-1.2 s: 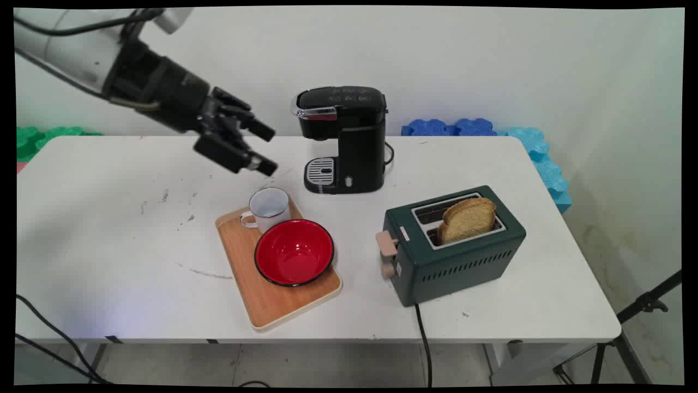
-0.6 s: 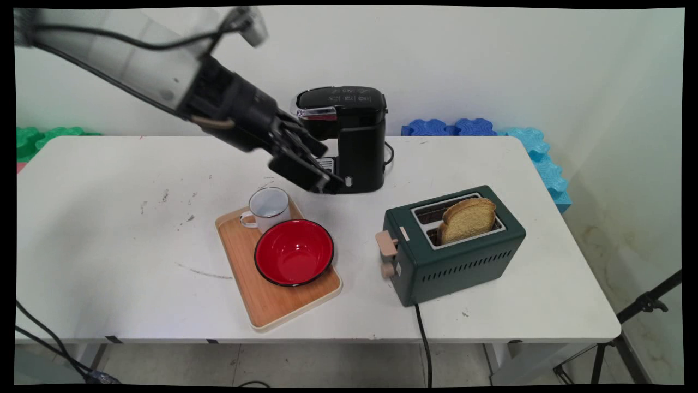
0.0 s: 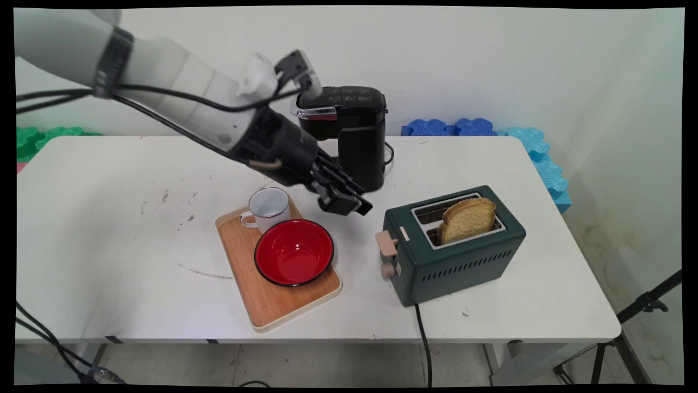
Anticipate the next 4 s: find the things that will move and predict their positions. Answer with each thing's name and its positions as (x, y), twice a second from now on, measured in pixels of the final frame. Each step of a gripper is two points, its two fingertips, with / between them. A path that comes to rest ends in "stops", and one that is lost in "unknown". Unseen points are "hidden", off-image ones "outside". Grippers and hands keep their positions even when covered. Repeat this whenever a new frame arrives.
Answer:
slice of bread: (466, 225) (466, 225) (466, 225) (465, 226) (463, 230) (463, 233) (462, 237) stops
pink toaster lever: (386, 243) (386, 243) (386, 244) (386, 246) (387, 251) (387, 255) (387, 258) stops
black robot gripper: (369, 205)/(363, 211) (379, 218)/(374, 224) (388, 230)/(383, 235) (392, 235)/(387, 240) (393, 241)/(388, 246) (392, 245)/(388, 251) (392, 250)/(387, 255) (392, 253)/(387, 258) (392, 255)/(387, 260)

